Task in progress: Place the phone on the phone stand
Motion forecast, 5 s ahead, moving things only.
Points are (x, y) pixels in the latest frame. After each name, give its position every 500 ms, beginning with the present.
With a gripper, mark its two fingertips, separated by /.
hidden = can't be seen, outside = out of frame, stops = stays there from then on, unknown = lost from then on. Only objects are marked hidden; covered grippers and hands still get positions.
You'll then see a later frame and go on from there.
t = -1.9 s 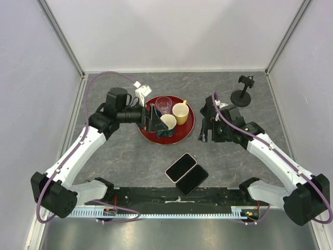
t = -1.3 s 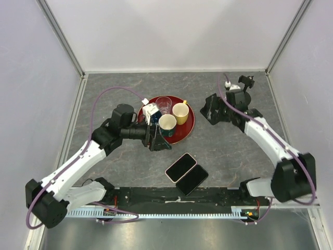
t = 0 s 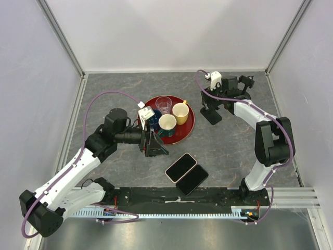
black folding phone stand: (211, 109) (210, 111) (217, 118) (249, 129) (271, 136) (274, 137) stops
robot's left gripper: (164, 143)/(168, 152) (164, 143)/(168, 152) (164, 143)/(169, 152) (163, 144)/(168, 153) (164, 145)/(168, 153) (164, 145)/(168, 153) (164, 145)/(168, 152) (164, 145)/(168, 152) (164, 147)/(170, 153) (171, 168)/(176, 173) (173, 191)/(180, 196)
robot's right gripper: (203, 103)/(215, 97) (204, 101)/(216, 98) (216, 106)/(230, 110) (255, 119)/(262, 131) (287, 131)/(288, 145) (286, 127)/(290, 140) (287, 129)/(291, 142) (287, 128)/(293, 144) (235, 101)/(255, 107) (197, 158)/(213, 155) (202, 156)/(218, 158)

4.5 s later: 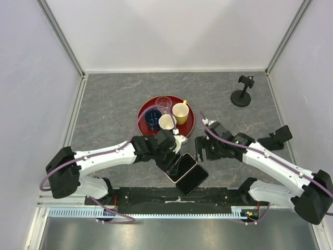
black phone: (192, 180) (192, 180) (195, 178) (200, 175) stops
robot's left gripper: (171, 168)/(176, 173) (173, 191)/(180, 197) (184, 192)/(191, 198) (207, 172)/(215, 180) (171, 169)/(180, 177) (159, 159)/(169, 168) (158, 161)/(168, 170) stops
robot's right gripper: (197, 158)/(213, 156) (202, 156)/(218, 158) (204, 151)/(219, 155) (223, 138)/(240, 148) (210, 153)/(227, 161) (194, 166)/(210, 175) (194, 169)/(207, 178) (196, 170)/(211, 180) stops

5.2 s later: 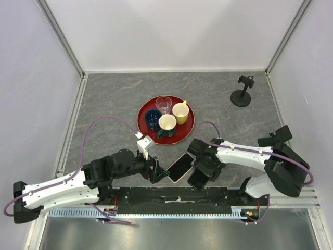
black phone: (202, 174) (206, 169) (210, 161) (214, 150) (207, 146) (184, 144) (177, 153) (177, 155) (178, 155) (212, 122) (247, 101)
robot's left gripper: (159, 162)/(169, 172) (160, 164)/(171, 174) (176, 165)/(186, 172) (198, 156)/(206, 161) (205, 155)/(205, 155) (176, 154)/(177, 154) (169, 163)/(169, 163) (170, 163)/(170, 164) (170, 163)/(170, 165) (151, 140)/(160, 148) (156, 146)/(164, 157)
robot's right gripper: (197, 170)/(210, 180) (198, 171)/(210, 180) (206, 153)/(217, 163) (211, 145)/(220, 155) (204, 142)/(217, 151) (184, 146)/(198, 136) (190, 143)/(195, 132) (189, 149)/(188, 144) (184, 149)/(184, 148) (213, 121)/(215, 120) (276, 113)/(279, 111)

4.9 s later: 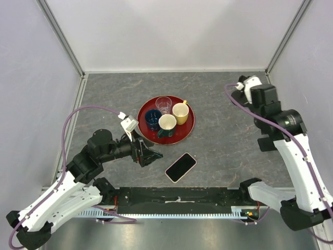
black phone: (241, 98) (272, 114) (280, 127) (282, 128) (284, 128) (284, 129) stops
robot's left gripper: (155, 144)/(163, 154) (154, 151)/(163, 165) (151, 151)/(161, 166) (152, 153)/(162, 167) (152, 153)/(162, 168) (153, 155)/(162, 170) (152, 156)/(162, 172) stops
robot's right gripper: (267, 112)/(270, 111) (272, 112)/(274, 111) (280, 125)/(282, 124) (284, 126)/(286, 126) (285, 125)/(288, 125) (284, 128)/(286, 128) (284, 128)/(287, 128) (285, 130)/(294, 129) (282, 131)/(298, 129) (281, 131)/(301, 129) (294, 108)/(318, 104)

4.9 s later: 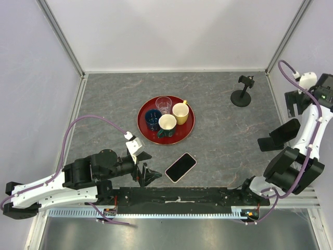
black round-base phone holder: (242, 92) (242, 92) (242, 92) (242, 92) (242, 92) (242, 92) (242, 92) (232, 94) (218, 116) (210, 127) (210, 127)
robot's left gripper: (153, 157)/(162, 173) (153, 157)/(163, 173) (152, 154)/(164, 169) (149, 153)/(162, 166) (148, 152)/(162, 166) (149, 152)/(162, 166) (149, 153)/(163, 166) (151, 155)/(164, 169) stops
robot's right gripper: (292, 113)/(315, 109) (273, 57)/(295, 58) (248, 66)/(264, 76) (242, 77)/(258, 84) (238, 79)/(253, 84) (237, 84)/(249, 86) (242, 79)/(247, 80) (234, 87)/(236, 87) (221, 114)/(223, 112) (215, 124)/(217, 121) (214, 124)/(216, 121)

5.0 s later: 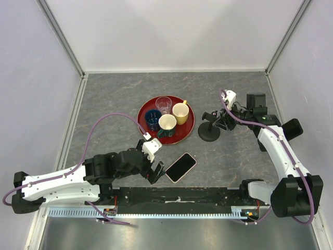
phone in pink case: (181, 168) (181, 168) (181, 168) (181, 168) (181, 168) (181, 168) (181, 168) (181, 168) (181, 168) (184, 163) (187, 156)
robot's left gripper: (153, 156)/(165, 171) (153, 157)/(165, 172) (154, 157)/(166, 172) (177, 163)/(187, 177) (175, 162)/(186, 176) (173, 162)/(183, 175) (174, 162)/(183, 175) (174, 164)/(183, 175) (175, 165)/(184, 176) (178, 164)/(188, 172) (182, 159)/(192, 166)
robot's right gripper: (214, 124)/(216, 121) (217, 123)/(230, 112) (210, 79)/(230, 85) (218, 98)/(238, 104) (237, 100)/(259, 106) (235, 105)/(257, 109) (235, 106)/(256, 110) (235, 107)/(257, 112) (233, 111)/(254, 117) (232, 110)/(251, 116) (223, 113)/(242, 115)

